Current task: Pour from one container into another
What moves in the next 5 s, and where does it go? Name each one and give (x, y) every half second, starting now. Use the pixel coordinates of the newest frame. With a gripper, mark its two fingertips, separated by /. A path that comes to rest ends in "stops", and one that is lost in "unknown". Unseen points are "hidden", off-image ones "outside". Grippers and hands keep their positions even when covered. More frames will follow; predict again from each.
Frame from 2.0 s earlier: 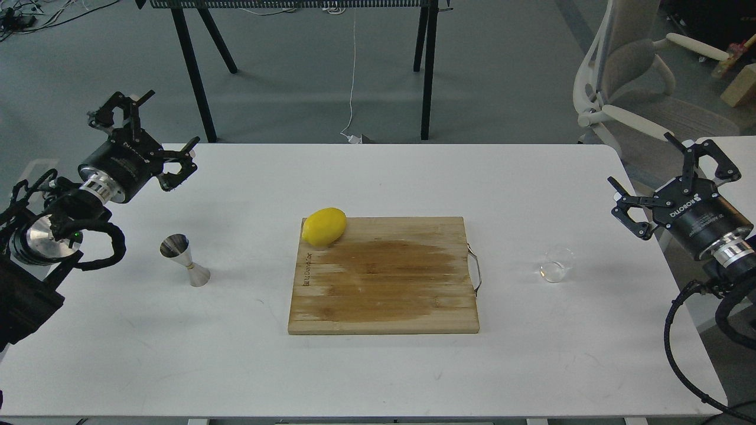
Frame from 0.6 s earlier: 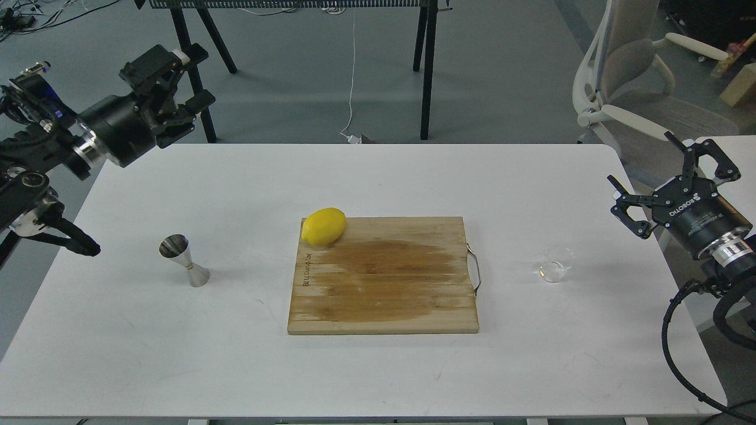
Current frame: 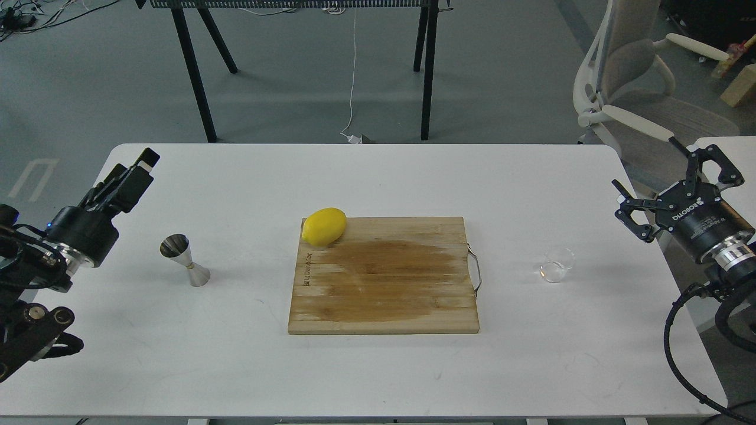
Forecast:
steel jigger: (185, 260) (185, 260) (185, 260) (185, 260) (185, 260) (186, 248) (216, 166) (345, 146) (365, 212) (377, 257) (378, 262)
robot's left gripper: (155, 155)/(126, 167) (158, 234)/(117, 229) (202, 286)/(162, 279) (210, 273)/(170, 268) (215, 257)/(182, 255) (207, 246)/(201, 246) (218, 141)/(214, 140) (424, 157)/(420, 154) (403, 252)/(398, 248) (405, 263)/(389, 249) (410, 276)/(378, 249)
robot's right gripper: (673, 140)/(619, 178) (674, 146)/(622, 183) (675, 146)/(622, 184) (677, 147)/(625, 185) (678, 150)/(625, 187) (679, 153)/(627, 190) (683, 159)/(631, 195) (701, 165)/(647, 198) stops

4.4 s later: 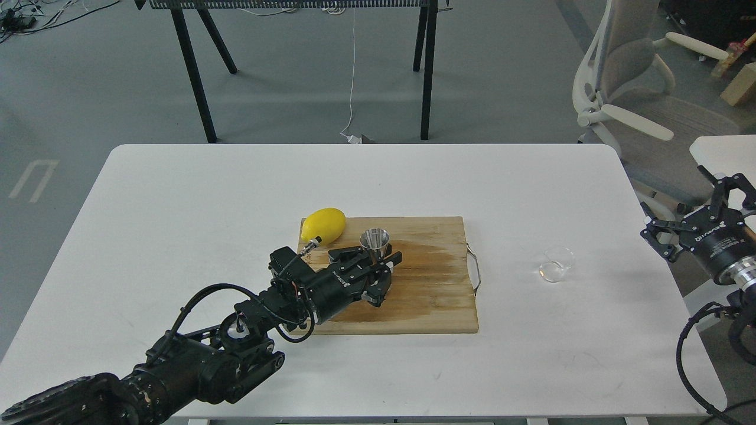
robot's left gripper: (405, 262)/(390, 249) (410, 274)/(378, 247) (405, 288)/(373, 262) (361, 293)/(329, 272) (185, 198)/(162, 213) (17, 145)/(56, 188) (31, 141)/(77, 181) (34, 144)/(79, 183) (37, 150)/(82, 189) (38, 153)/(82, 192) (42, 157)/(85, 196)
robot's right gripper: (701, 168)/(648, 201) (701, 169)/(648, 202) (702, 171)/(648, 203) (699, 170)/(645, 203) (701, 167)/(646, 199) (737, 199)/(673, 214) (691, 276)/(637, 290) (601, 286)/(558, 303) (591, 275)/(549, 292) (582, 258)/(541, 275) (568, 258)/(540, 270)

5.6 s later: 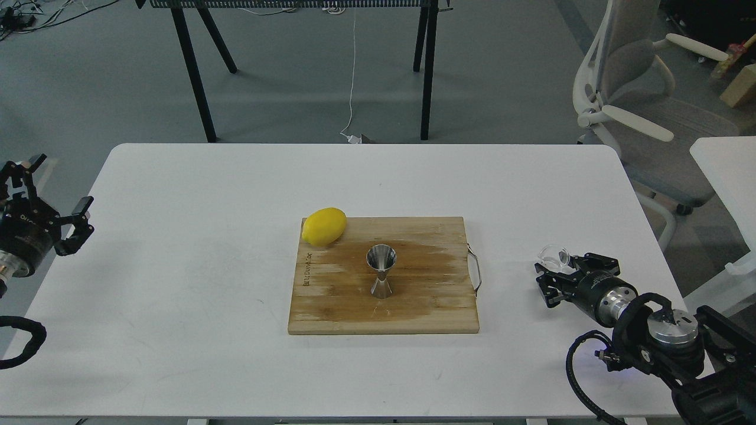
small clear glass cup: (553, 262) (512, 209) (452, 180) (409, 208) (396, 214) (385, 217) (384, 220) (388, 220) (381, 219) (385, 216) (389, 214)
robot's left gripper: (42, 159)/(86, 197) (48, 161)/(91, 199) (52, 164)/(94, 202) (62, 166)/(103, 204) (65, 168)/(106, 205) (62, 172)/(103, 209) (62, 173)/(103, 210) (62, 173)/(103, 210) (65, 175)/(106, 211) stops
robot's right gripper: (559, 256)/(543, 264) (523, 175)/(506, 188) (419, 168)/(412, 190) (396, 194)/(398, 213) (387, 196)/(390, 213) (376, 203)/(380, 220) (377, 205)/(382, 221) (380, 205)/(386, 220) (371, 206)/(378, 220) (374, 203)/(381, 216) (379, 202)/(387, 214)

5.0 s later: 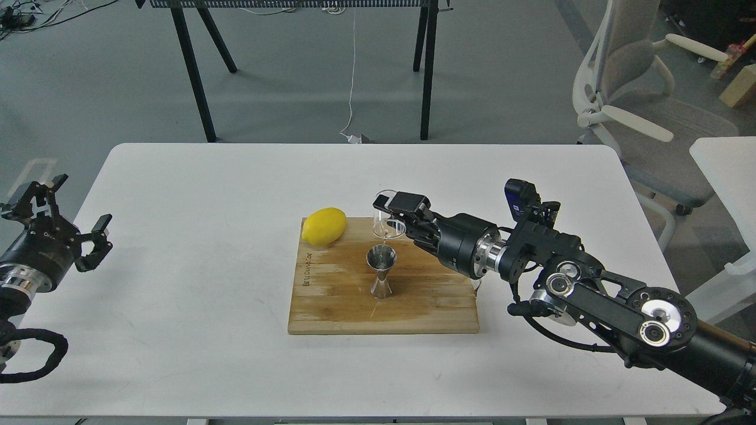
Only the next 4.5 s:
small clear glass cup: (389, 214) (387, 216) (401, 210) (496, 132) (635, 221) (610, 246) (586, 267) (578, 268) stops
robot's left gripper: (65, 179)/(105, 215) (65, 179)/(105, 215) (65, 179)/(105, 215) (61, 180)/(102, 216) (54, 196)/(96, 231) stops
robot's right gripper: (379, 202)/(387, 214) (377, 205)/(387, 215) (379, 210)/(390, 219) (511, 98)/(494, 116) (640, 236)/(620, 237) (616, 271)/(597, 270) (592, 262)/(572, 263) (589, 265)/(558, 267) (600, 255)/(557, 258) (671, 148)/(614, 171)

